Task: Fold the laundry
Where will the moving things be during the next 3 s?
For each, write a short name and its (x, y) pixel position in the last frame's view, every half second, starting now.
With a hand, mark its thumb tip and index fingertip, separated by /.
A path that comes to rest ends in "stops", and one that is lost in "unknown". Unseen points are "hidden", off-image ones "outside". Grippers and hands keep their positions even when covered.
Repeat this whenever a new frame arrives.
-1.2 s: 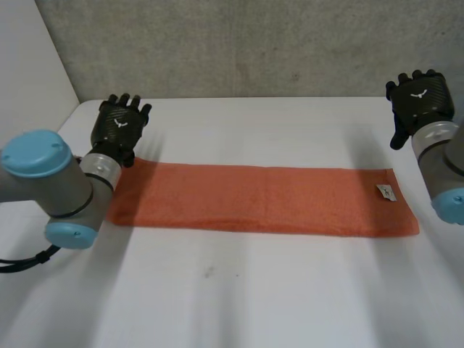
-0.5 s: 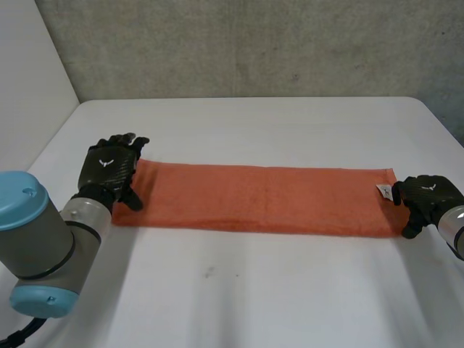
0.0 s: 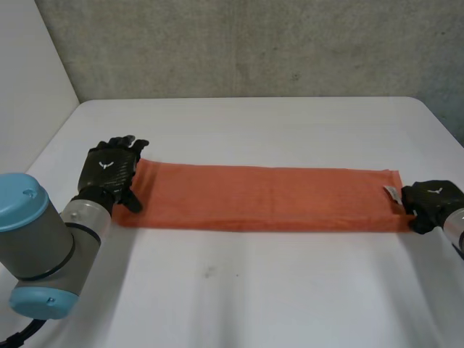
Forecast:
orange towel: (266, 198) (265, 202) (265, 205) (266, 207) (260, 204) (229, 201) (225, 204)
left robot hand: (138, 210)/(147, 142) (138, 210)/(148, 141) (139, 210)/(148, 141) (205, 210)/(225, 135) (190, 222)/(201, 157) (151, 227)/(159, 157) (194, 213)/(204, 146)
right robot hand: (413, 226)/(407, 209) (315, 238)/(297, 214) (216, 249)/(186, 219) (317, 224)/(298, 163) (331, 221)/(322, 198) (220, 231)/(187, 185) (238, 217)/(219, 162)

